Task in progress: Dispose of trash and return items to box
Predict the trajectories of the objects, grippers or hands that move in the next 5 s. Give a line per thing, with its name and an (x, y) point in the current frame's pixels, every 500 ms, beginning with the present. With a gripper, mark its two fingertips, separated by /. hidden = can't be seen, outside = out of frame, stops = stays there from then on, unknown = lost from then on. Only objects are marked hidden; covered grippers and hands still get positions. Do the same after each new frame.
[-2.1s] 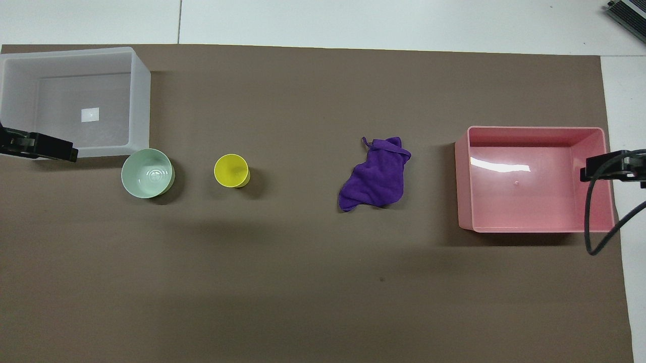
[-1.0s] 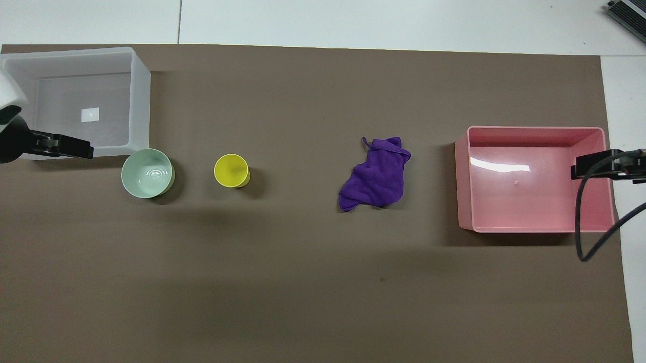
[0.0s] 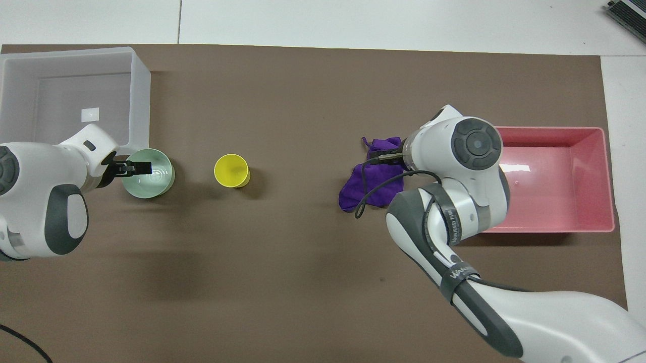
pale green bowl: (147, 173) (150, 172) (155, 167) (131, 153) (82, 109) (66, 80) (88, 85) (96, 97) stops
purple cloth: (376, 176) (376, 177) (377, 179) (396, 179) (465, 165) (525, 166) (514, 184) (506, 193) stops
robot's left gripper: (149, 165)/(113, 166) (149, 167)/(134, 168) (133, 164)/(132, 164) (89, 138)/(88, 138) (46, 93)/(44, 94) (57, 82)/(56, 82) (78, 94)/(76, 94) (87, 99)/(73, 102) (86, 87)/(46, 91) (161, 132)/(120, 128) (222, 159)/(185, 152)
robot's right gripper: (416, 155)/(380, 157) (396, 164)/(366, 167) (393, 173)/(388, 173) (420, 163)/(415, 163) (519, 149)/(513, 149) (555, 157)/(550, 157) (528, 178)/(519, 177) (545, 172)/(508, 170) (534, 168)/(492, 163) (587, 170)/(535, 163) (640, 179)/(582, 168)

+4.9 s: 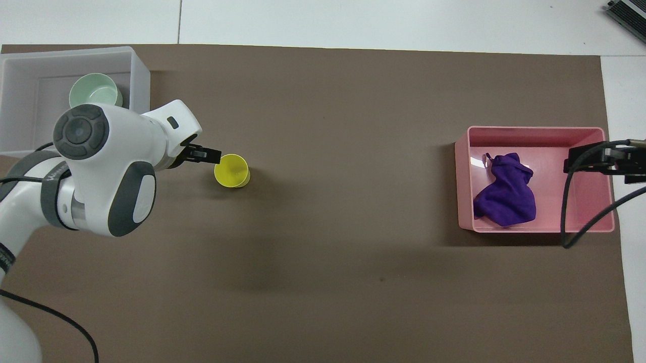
yellow cup: (232, 171) (232, 171) (232, 171) (206, 152) (112, 107) (78, 92) (53, 76) (89, 96) stops
robot's left gripper: (216, 155)/(178, 149) (231, 170)/(206, 165) (218, 165)/(217, 164) (164, 130)/(163, 130) (75, 96)/(73, 96) (30, 74)/(28, 74) (59, 86)/(58, 86) (73, 92)/(72, 92) (86, 91)/(60, 87) (80, 95)/(36, 84) (99, 141)/(52, 129)
robot's right gripper: (627, 177)/(570, 166) outside/(598, 172) outside/(590, 175) outside/(593, 180) outside/(587, 179) (645, 183)/(586, 175) (642, 184)/(583, 177) stops

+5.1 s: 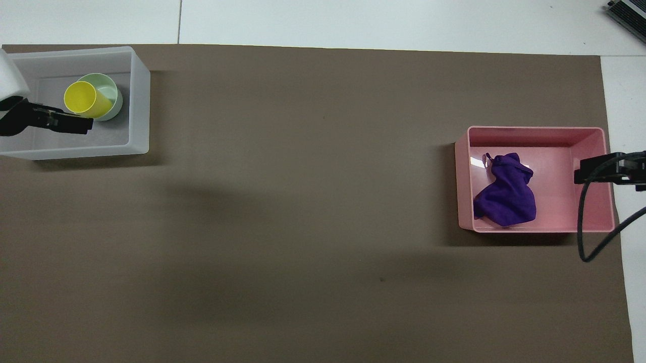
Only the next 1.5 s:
robot's left gripper: (101, 145)/(53, 133) (84, 152)/(33, 139) (80, 155)/(29, 144) (79, 155)/(29, 144)

